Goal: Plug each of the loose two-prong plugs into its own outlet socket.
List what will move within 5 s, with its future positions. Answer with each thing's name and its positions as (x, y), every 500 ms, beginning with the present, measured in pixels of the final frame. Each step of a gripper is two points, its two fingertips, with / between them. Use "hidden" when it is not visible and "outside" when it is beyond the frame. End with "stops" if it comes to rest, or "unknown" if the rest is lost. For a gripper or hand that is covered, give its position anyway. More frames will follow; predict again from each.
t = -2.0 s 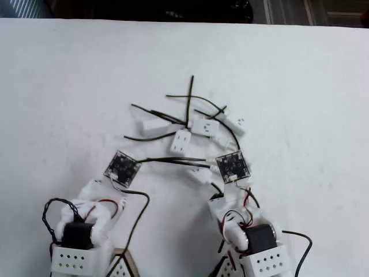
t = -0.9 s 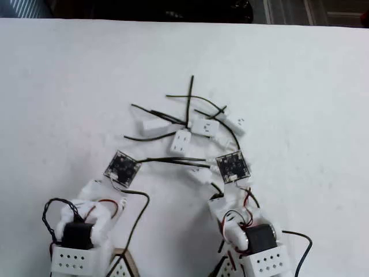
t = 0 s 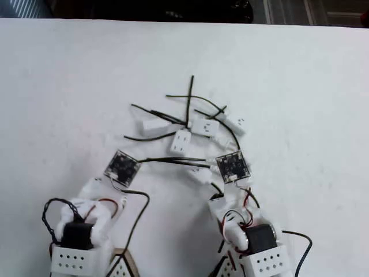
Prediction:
white two-prong plug with curved black cord: (195, 166) (195, 166) (195, 166) (195, 166) (195, 166) (195, 166) (196, 161) (198, 154) (202, 154) (204, 160) (204, 158)
white two-prong plug with black cord: (200, 160) (200, 160) (200, 160) (200, 160) (200, 160) (200, 160) (193, 153) (193, 145) (195, 142) stops
left gripper: (118, 187)/(122, 189) (111, 181)/(115, 182) (101, 177)/(105, 177) stops
right gripper: (221, 190)/(225, 189) (221, 190)/(225, 189) (226, 187)/(230, 186) (240, 175)/(245, 173) (224, 177)/(231, 170) (213, 181)/(222, 168) (209, 175)/(220, 162) (212, 169)/(223, 158) (215, 166)/(225, 157) (216, 172)/(225, 164) (216, 170)/(224, 164)

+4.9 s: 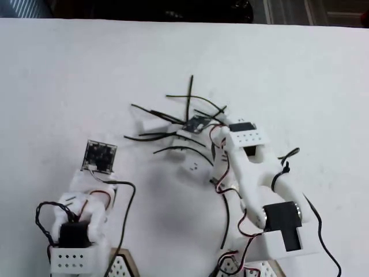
white two-prong plug with curved black cord: (204, 160) (204, 146) (193, 128) (174, 122) (169, 141) (164, 160) (218, 119) (249, 117) (249, 118) (246, 118) (243, 118)
left gripper: (101, 177)/(105, 177) (101, 176)/(105, 176) (100, 157)/(104, 158) (108, 132)/(111, 132) (133, 137)/(136, 139) (159, 143)/(161, 145) (140, 140)/(156, 147) (138, 134)/(156, 143) (146, 121)/(149, 137) (148, 115)/(146, 135) (149, 115)/(145, 134)
right gripper: (216, 172)/(223, 166) (219, 164)/(226, 158) (208, 153)/(215, 148) (184, 148)/(191, 143) (167, 156)/(174, 152) (151, 165)/(158, 160) (214, 129)/(225, 128) (240, 121)/(251, 125) (240, 121)/(251, 125) (237, 121)/(248, 125) (234, 121)/(245, 125)

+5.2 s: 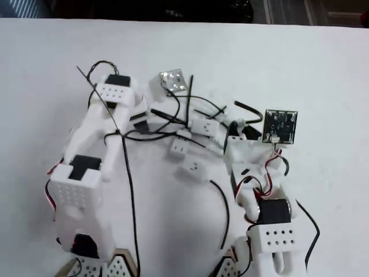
white two-prong plug with black cord: (196, 144) (197, 144) (198, 144) (197, 142) (198, 142) (202, 148) (203, 154) stops
white two-prong plug with black cord: (202, 133) (202, 133) (202, 134) (201, 137) (199, 142) (192, 156) (194, 164) stops
white outlet socket with black cord: (172, 125) (173, 123) (173, 123) (172, 122) (171, 124) (164, 141) (157, 161) stops
white outlet socket with black cord: (190, 123) (192, 122) (193, 123) (193, 124) (193, 128) (192, 140) (191, 147) stops
left gripper: (150, 115)/(146, 134) (156, 117)/(154, 128) (157, 118)/(155, 129) (157, 118)/(156, 130) (157, 121)/(155, 135) (155, 139)/(151, 157) (159, 161)/(154, 183) (156, 157)/(149, 176) (152, 153)/(145, 170) (159, 151)/(152, 167) (162, 157)/(155, 174)

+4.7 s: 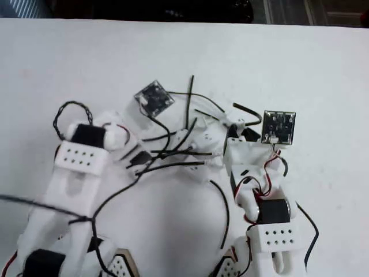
white two-prong plug with curved black cord: (242, 119) (242, 119) (242, 119) (242, 119) (238, 121) (197, 133) (145, 145) (136, 151) (136, 151) (137, 152) (137, 156)
left gripper: (158, 145)/(150, 160) (165, 165)/(158, 184) (163, 171)/(156, 191) (161, 169)/(156, 189) (159, 163)/(153, 182) (126, 162)/(124, 180) (103, 169)/(106, 187) (104, 173)/(106, 191) (98, 172)/(102, 189) stops
right gripper: (233, 123)/(244, 128) (233, 123)/(244, 128) (233, 123)/(244, 128) (233, 123)/(244, 128) (228, 125)/(240, 129) (190, 140)/(201, 137) (146, 157)/(155, 151) (141, 165)/(150, 160) (139, 167)/(148, 161) (138, 167)/(147, 161) (139, 172)/(147, 165)

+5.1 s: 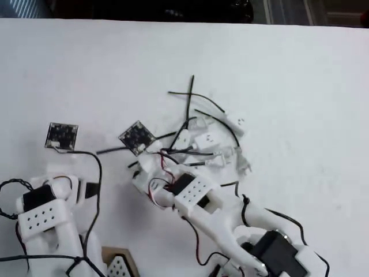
white two-prong plug with curved black cord: (137, 156) (136, 163) (139, 167) (137, 174) (133, 181) (140, 184) (149, 185) (155, 185) (156, 181) (148, 169) (128, 150)
white two-prong plug with black cord: (194, 164) (194, 164) (195, 167) (196, 168) (196, 168) (197, 171) (199, 173) stops
white outlet socket with black cord: (156, 164) (156, 164) (156, 164) (155, 163) (155, 163) (155, 163) (155, 163) (154, 162) (152, 161) (140, 150) (117, 124)
left gripper: (97, 171)/(101, 189) (97, 171)/(101, 189) (98, 172)/(102, 190) (110, 173)/(111, 191) (125, 175)/(123, 193) (139, 173)/(136, 192) (153, 170)/(149, 190) (156, 171)/(154, 192) (149, 171)/(151, 188) (133, 161)/(138, 174) (110, 139)/(117, 153)
right gripper: (139, 173)/(148, 166) (140, 175)/(147, 167) (142, 178)/(149, 167) (148, 174)/(158, 162) (155, 169)/(169, 157) (168, 156)/(184, 146) (181, 141)/(201, 135) (184, 138)/(204, 132) (188, 135)/(208, 129) (193, 129)/(214, 125) (198, 125)/(219, 123)

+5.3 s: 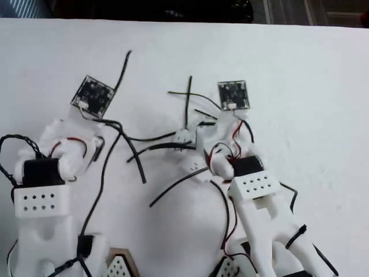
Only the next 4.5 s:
white two-prong plug with curved black cord: (116, 138) (130, 123) (144, 107) (158, 91) (166, 114) stops
white outlet socket with black cord: (103, 109) (119, 101) (135, 93) (151, 85) (155, 84) stops
left gripper: (97, 126)/(104, 141) (112, 112)/(118, 126) (127, 99)/(132, 112) (142, 85)/(146, 98) (148, 79)/(153, 103) (130, 88)/(135, 113) (119, 112)/(125, 136) (121, 148)/(125, 168) (127, 164)/(128, 183) (125, 164)/(127, 183)
right gripper: (201, 123)/(223, 122) (203, 122)/(225, 122) (205, 120)/(228, 121) (208, 119)/(230, 121) (208, 119)/(230, 121) (206, 124)/(228, 123) (207, 141)/(223, 130) (209, 160)/(224, 145) (209, 169)/(223, 154) (209, 168)/(222, 155)

